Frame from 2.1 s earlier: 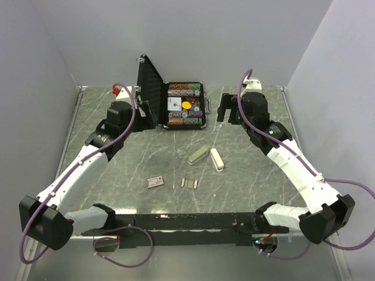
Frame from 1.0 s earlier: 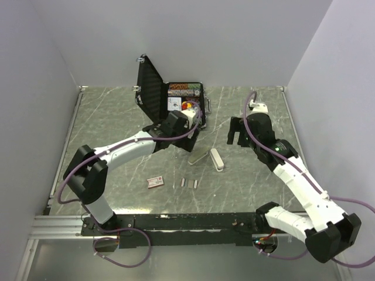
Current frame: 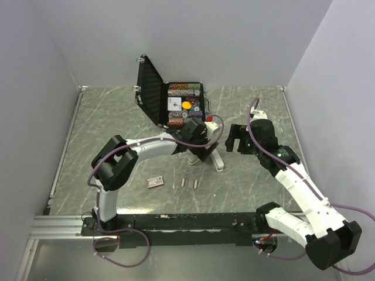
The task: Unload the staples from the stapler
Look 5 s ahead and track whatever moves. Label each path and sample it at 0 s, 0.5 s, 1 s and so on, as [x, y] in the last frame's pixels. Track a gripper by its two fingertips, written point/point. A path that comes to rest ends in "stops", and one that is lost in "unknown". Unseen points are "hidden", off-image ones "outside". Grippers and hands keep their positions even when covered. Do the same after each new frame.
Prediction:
olive green stapler: [199, 155] [198, 155] [197, 154] [193, 153] [194, 164] [190, 166] [185, 163] [185, 163] [185, 163] [184, 165] [181, 157]
robot's left gripper: [196, 144]/[209, 157] [197, 146]/[207, 157] [200, 152]/[202, 154] [197, 148]/[201, 152] [199, 159]/[201, 164] [195, 161]/[196, 166] [190, 160]/[191, 164] [190, 158]/[191, 163] [190, 159]/[190, 163] [189, 160]/[189, 164] [186, 143]/[187, 148]
robot's right gripper: [227, 143]/[246, 144] [226, 143]/[246, 144] [226, 144]/[246, 145] [222, 145]/[241, 145] [213, 151]/[225, 145] [204, 163]/[209, 154] [196, 162]/[198, 151] [194, 162]/[195, 154] [192, 162]/[193, 158] [192, 166]/[192, 161] [191, 174]/[192, 169]

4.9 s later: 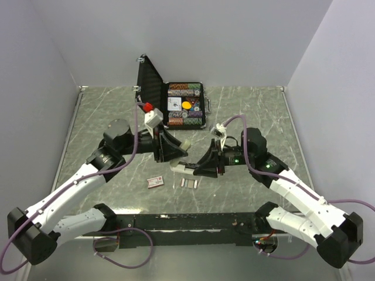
olive green stapler: [181, 159] [180, 152] [177, 148] [176, 147] [173, 146] [170, 144] [168, 143] [168, 145] [170, 148] [171, 147] [171, 144]
robot's left gripper: [186, 148]/[188, 152] [184, 137]/[185, 141] [181, 131]/[184, 135] [179, 133]/[181, 136] [178, 131]/[181, 134] [174, 129]/[178, 131] [169, 129]/[175, 130] [168, 131]/[174, 131] [168, 135]/[173, 135] stops
robot's right gripper: [193, 172]/[193, 167] [189, 171]/[190, 166] [183, 167]/[184, 163] [180, 166]/[181, 163] [176, 164]/[177, 161] [169, 161]/[171, 159] [167, 158]/[169, 155] [167, 157]/[170, 154] [167, 157]/[170, 155] [165, 151]/[170, 148] [165, 147]/[170, 145]

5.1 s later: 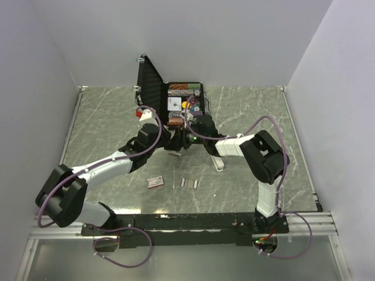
robot's left gripper: [165, 135]/[171, 134] [165, 138]/[170, 137] [164, 137]/[169, 136] [163, 137]/[168, 136] [163, 137]/[168, 136] [164, 138]/[169, 138] [164, 137]/[169, 136] [167, 128]/[172, 127] [169, 127]/[173, 126] [169, 135]/[174, 134] [169, 136]/[174, 134]
robot's right gripper: [164, 147]/[169, 145] [165, 151]/[169, 149] [171, 154]/[175, 151] [171, 152]/[172, 152] [176, 146]/[176, 146] [174, 139]/[174, 139] [171, 150]/[171, 150] [169, 157]/[169, 157] [169, 158]/[169, 158] [172, 148]/[172, 148] [176, 146]/[176, 146]

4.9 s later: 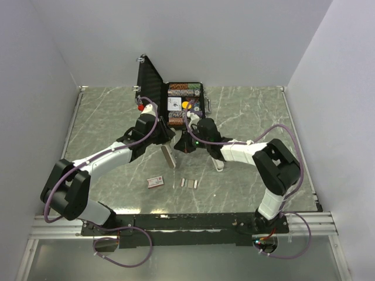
olive green stapler: [169, 148] [166, 141] [165, 134] [163, 132] [160, 135] [157, 145] [159, 149] stops
robot's left gripper: [169, 135]/[174, 134] [166, 127]/[171, 126] [162, 120]/[168, 118] [161, 119]/[166, 117] [157, 130]/[163, 129] [154, 142]/[159, 141] [155, 144]/[161, 144] [152, 141]/[165, 141] [165, 128]/[180, 130] [194, 119]/[204, 124] [217, 137]/[217, 137]
robot's right gripper: [175, 147]/[175, 147] [185, 146]/[185, 146] [169, 167]/[169, 167] [168, 153]/[168, 153] [178, 137]/[178, 137] [187, 144]/[187, 144] [186, 149]/[186, 149] [186, 149]/[189, 148] [200, 141]/[210, 139] [219, 164]/[219, 164] [215, 174]/[215, 174]

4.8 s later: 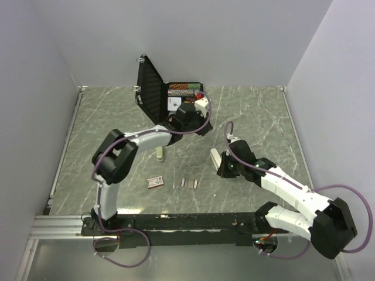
white stapler: [217, 159] [217, 159] [217, 159] [217, 159] [217, 159] [217, 159] [217, 159] [217, 159] [216, 158] [206, 154] [196, 163]
robot's left gripper: [211, 127]/[213, 128] [225, 146]/[225, 146] [217, 154]/[217, 154] [203, 150]/[209, 153] [212, 140]/[224, 149] [211, 148]/[223, 157] [216, 148]/[228, 157] [217, 149]/[226, 157] [219, 152]/[223, 156] [214, 146]/[219, 150] [203, 159]/[205, 163]
robot's right gripper: [218, 173]/[218, 173] [214, 172]/[214, 172] [224, 162]/[224, 162] [227, 154]/[230, 155] [231, 147]/[240, 149] [234, 145]/[244, 147] [233, 146]/[243, 148] [233, 148]/[243, 150] [234, 149]/[244, 151] [229, 150]/[239, 150] [214, 147]/[219, 145]

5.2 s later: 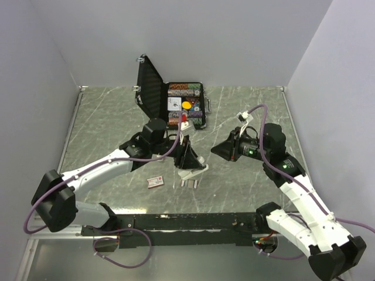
white stapler: [193, 167] [191, 166] [189, 168] [187, 153] [187, 146] [189, 145] [190, 144] [192, 145] [192, 149] stops
robot's left gripper: [201, 163]/[202, 167] [199, 161]/[199, 165] [198, 162]/[198, 166] [196, 146]/[198, 149] [198, 136]/[199, 140] [198, 136]/[200, 139] [198, 133]/[201, 136] [201, 129]/[205, 131] [201, 135]/[205, 136] stops
robot's right gripper: [211, 149]/[213, 148] [206, 155]/[206, 155] [200, 161]/[200, 161] [198, 173]/[198, 173] [199, 166]/[199, 166] [200, 146]/[200, 146] [194, 142]/[194, 142] [193, 145]/[193, 145] [192, 153]/[192, 153] stops

